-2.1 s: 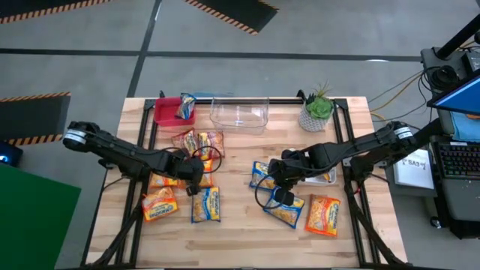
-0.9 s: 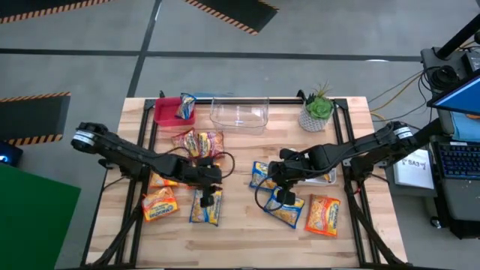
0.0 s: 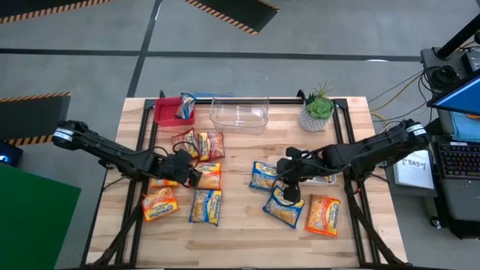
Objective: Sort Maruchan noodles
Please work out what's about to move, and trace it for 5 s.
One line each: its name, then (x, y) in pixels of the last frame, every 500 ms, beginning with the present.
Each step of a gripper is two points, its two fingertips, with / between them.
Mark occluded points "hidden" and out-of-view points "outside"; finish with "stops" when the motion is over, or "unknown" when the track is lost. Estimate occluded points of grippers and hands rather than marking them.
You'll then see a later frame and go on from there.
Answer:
orange noodle packet: (207, 175) (207, 175) (210, 175) (222, 168) (231, 154) (230, 111) (229, 110) (227, 109) (227, 110) (226, 112) (225, 114)
robot's left gripper: (193, 166)/(201, 173) (194, 168)/(201, 173) (204, 170)/(205, 171) (214, 165)/(214, 165) (226, 152)/(226, 152) (223, 107)/(223, 107) (224, 97)/(224, 97) (223, 98)/(223, 98) (222, 101)/(222, 101) (221, 100)/(223, 104) (233, 119)/(235, 125)
robot's right gripper: (276, 179)/(276, 179) (275, 179)/(275, 179) (269, 177)/(269, 177) (267, 176)/(267, 176) (264, 172)/(264, 172) (265, 163)/(265, 163) (266, 163)/(266, 163) (267, 163)/(267, 163) (267, 163)/(267, 163) (267, 163)/(267, 163) (269, 171)/(269, 171)

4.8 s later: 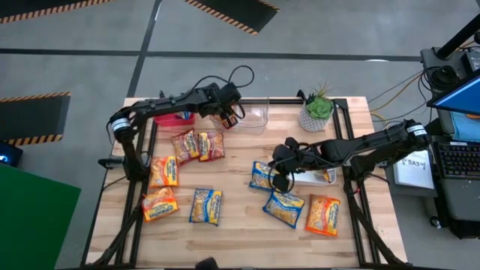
blue noodle packet: (267, 176) (267, 176) (267, 176) (267, 176) (267, 176) (267, 176) (260, 174) (249, 171) (247, 170) (238, 172) (232, 174)
robot's left gripper: (225, 104)/(228, 110) (232, 147)/(232, 154) (226, 162)/(225, 169) (229, 157)/(228, 165) (228, 156)/(226, 164) (227, 157)/(226, 164) (227, 157)/(226, 165) (227, 157)/(226, 165) (228, 159)/(227, 166) (230, 163)/(229, 170) (229, 173)/(228, 180)
robot's right gripper: (268, 165)/(268, 165) (272, 173)/(272, 173) (265, 170)/(265, 170) (268, 175)/(268, 175) (266, 180)/(267, 178) (265, 180)/(267, 169) (265, 180)/(267, 168) (245, 175)/(246, 171) (248, 169)/(248, 168) (235, 166)/(236, 162) (249, 170)/(254, 160)

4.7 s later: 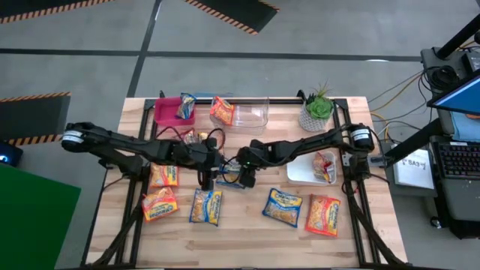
blue noodle packet: (232, 174) (232, 174) (232, 174) (232, 174) (233, 173) (233, 173) (233, 172) (236, 171) (242, 168) (248, 166) (248, 167)
robot's left gripper: (228, 166)/(228, 173) (222, 179)/(221, 184) (222, 181)/(222, 184) (223, 181)/(223, 183) (225, 182)/(226, 184) (226, 181)/(226, 183) (226, 181)/(226, 183) (226, 183)/(226, 185) (222, 171)/(221, 174) (224, 157)/(224, 172) (231, 159)/(232, 173)
robot's right gripper: (240, 168)/(243, 161) (249, 173)/(254, 162) (244, 172)/(249, 161) (241, 169)/(247, 161) (236, 174)/(241, 166) (232, 175)/(237, 168) (231, 176)/(234, 171) (234, 174)/(234, 174) (244, 168)/(244, 168) (251, 166)/(251, 166) (250, 169)/(250, 168)

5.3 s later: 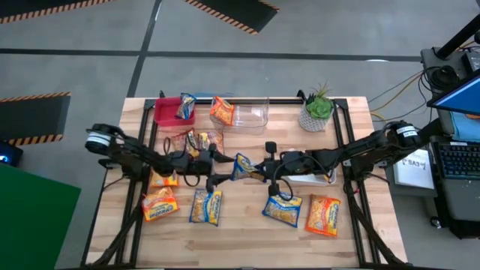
blue noodle packet: (248, 169) (250, 168) (250, 167) (241, 149) (192, 111) (177, 105) (172, 107) (168, 110) (165, 110) stops
robot's left gripper: (235, 161)/(235, 175) (244, 164)/(243, 175) (244, 168)/(243, 170) (237, 153)/(237, 155) (186, 104)/(188, 105) (166, 99)/(168, 100) (165, 101)/(167, 102) (165, 101)/(167, 102) (164, 103)/(168, 105) (181, 105)/(185, 108) (215, 148)/(216, 154)
robot's right gripper: (249, 170)/(249, 169) (249, 169)/(249, 169) (249, 171)/(249, 167) (260, 152)/(263, 142) (271, 137)/(274, 129) (272, 136)/(275, 128) (273, 137)/(276, 128) (273, 137)/(276, 128) (273, 136)/(276, 128) (272, 136)/(276, 128) (269, 148)/(271, 140)

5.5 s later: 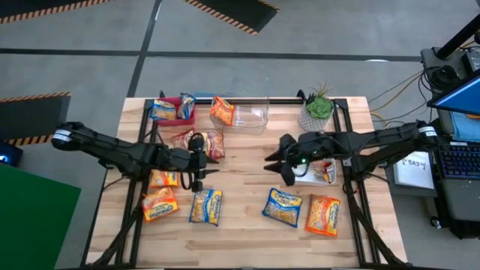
blue noodle packet: (283, 207) (283, 207) (283, 207) (283, 207) (282, 207) (279, 207) (277, 207) (270, 201) (257, 193) stops
robot's left gripper: (219, 164)/(219, 169) (219, 164)/(219, 170) (219, 164)/(219, 169) (220, 163)/(221, 169) (220, 163)/(221, 169) (221, 162)/(222, 168) (221, 163)/(222, 168) (222, 163)/(223, 168) (235, 178)/(236, 182) (241, 180)/(244, 189) (242, 178)/(247, 187)
robot's right gripper: (264, 168)/(265, 161) (281, 190)/(284, 183) (296, 214)/(298, 206) (296, 214)/(298, 206) (300, 214)/(300, 210) (270, 197)/(270, 197) (294, 223)/(294, 223) (267, 198)/(267, 198) (267, 196)/(267, 196) (265, 201)/(265, 201) (265, 201)/(265, 201)

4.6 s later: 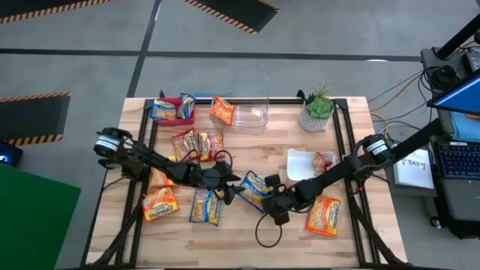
blue noodle packet: (257, 191) (258, 191) (258, 192) (259, 192) (259, 193) (254, 190) (230, 164) (193, 128) (173, 107) (176, 109) (177, 110)
robot's left gripper: (241, 180)/(244, 189) (243, 179)/(248, 187) (246, 180)/(251, 188) (250, 184)/(254, 192) (251, 187)/(252, 190) (251, 187)/(251, 188) (230, 160)/(230, 160) (184, 112)/(184, 112) (168, 99)/(168, 99) (173, 106)/(173, 106) (178, 105)/(178, 105)
robot's right gripper: (265, 201)/(265, 201) (265, 201)/(265, 201) (265, 200)/(265, 200) (265, 200)/(265, 200) (266, 198)/(266, 198) (269, 189)/(269, 189) (273, 173)/(273, 173) (268, 164)/(268, 164) (269, 151)/(269, 151) (270, 136)/(270, 136) (269, 137)/(269, 137)

